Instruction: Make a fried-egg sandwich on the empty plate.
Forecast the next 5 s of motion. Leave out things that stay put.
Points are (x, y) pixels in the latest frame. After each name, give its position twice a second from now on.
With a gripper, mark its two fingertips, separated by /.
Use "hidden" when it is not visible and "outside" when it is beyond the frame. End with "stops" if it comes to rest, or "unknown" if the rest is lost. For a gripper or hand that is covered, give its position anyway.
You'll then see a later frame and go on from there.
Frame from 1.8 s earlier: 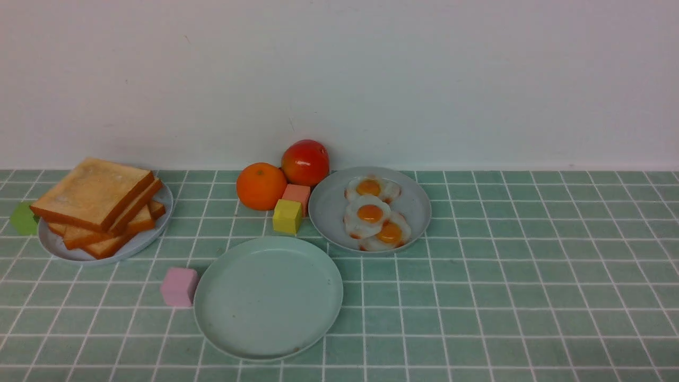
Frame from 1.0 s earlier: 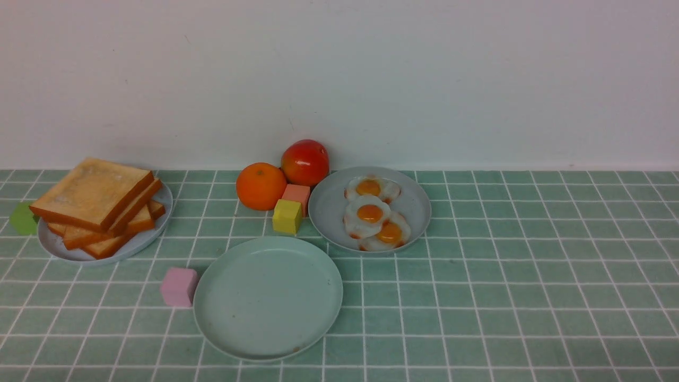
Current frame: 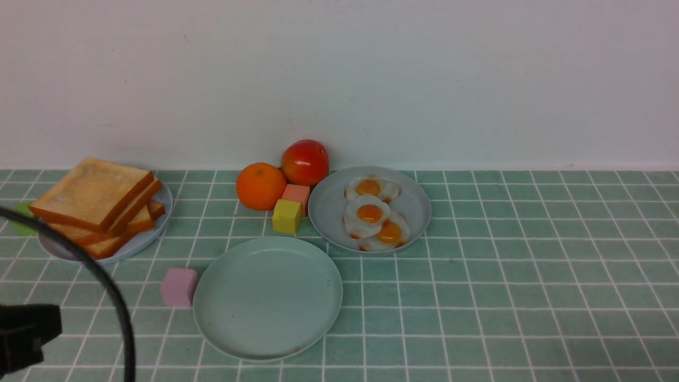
slice of toast: (93, 194) (93, 194) (91, 196) (102, 180) (112, 164) (123, 149) (193, 222) (263, 295) (270, 300) stops
robot's left gripper: (46, 325)/(46, 325) (116, 227)/(116, 227) (105, 184)/(110, 185) (103, 194)/(132, 204) (108, 199)/(121, 203) (142, 173)/(146, 175) (284, 283)/(287, 285) (286, 288)/(311, 306) (209, 181)/(209, 181) (57, 334)/(57, 334) (102, 310)/(103, 310)
robot's right gripper: outside outside outside outside outside outside outside outside (582, 244)/(597, 240) (441, 217)/(451, 218) (395, 195)/(415, 196)

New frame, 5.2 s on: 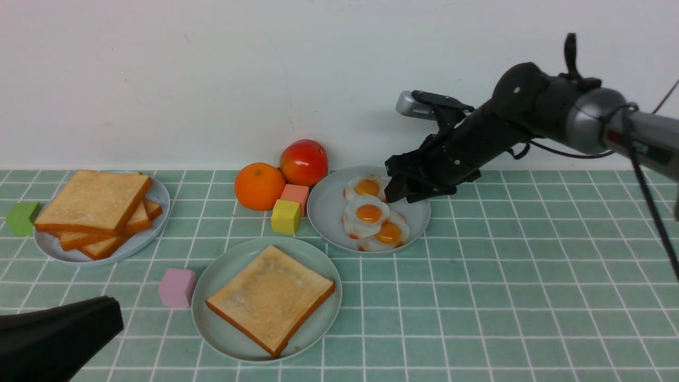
fried egg: (366, 215) (366, 215) (365, 216) (363, 216) (360, 217) (358, 217) (368, 205) (353, 213) (272, 279) (272, 291) (274, 293)
robot's left gripper: (114, 313)/(114, 313) (116, 307)/(116, 307) (116, 306)/(116, 306) (116, 306)/(116, 306) (116, 305)/(116, 305) (116, 305)/(116, 305) (116, 305)/(117, 305) (101, 331)/(102, 332) (90, 323)/(93, 325) (89, 324)/(93, 327) (150, 339)/(150, 339)
robot's right gripper: (387, 196)/(406, 197) (376, 204)/(394, 205) (372, 196)/(390, 198) (370, 202)/(388, 205) (371, 203)/(381, 205) (377, 208)/(381, 209) (387, 188)/(391, 189) (372, 189)/(376, 189) (291, 256)/(296, 256) (283, 267)/(304, 268) (430, 187)/(430, 187)

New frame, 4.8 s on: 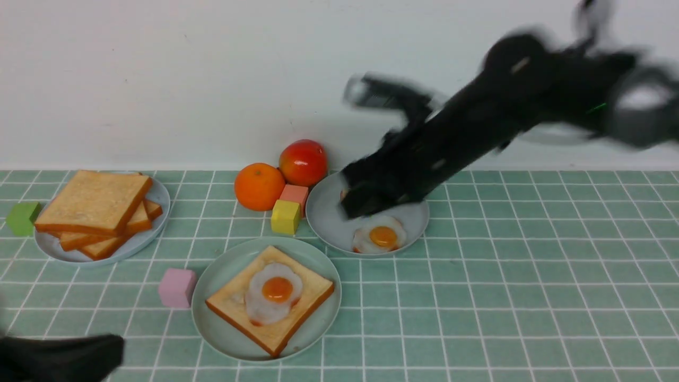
slice of toast: (93, 203) (93, 203) (93, 203) (91, 204) (156, 238) (221, 273) (244, 284) (263, 293) stops
robot's left gripper: (112, 347)/(114, 348) (169, 263)/(169, 263) (111, 183)/(121, 185) (119, 200)/(142, 209) (115, 196)/(119, 197) (259, 263)/(263, 266) (297, 291)/(300, 294) (292, 282)/(315, 301) (274, 196)/(275, 196) outside outside
robot's right gripper: (344, 213)/(359, 211) (540, 214)/(541, 214) (588, 230)/(590, 229) (582, 248)/(585, 247) (577, 250)/(580, 249) (588, 255)/(592, 253) (599, 271)/(605, 268) (598, 274)/(605, 270) outside outside outside

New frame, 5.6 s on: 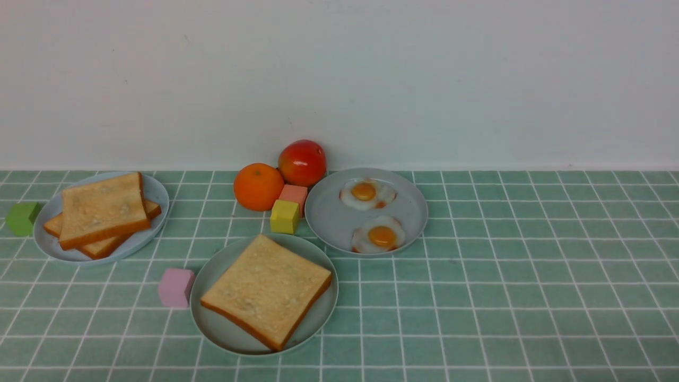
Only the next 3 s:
robot's left gripper: outside outside outside outside (22, 356)/(22, 356) outside outside

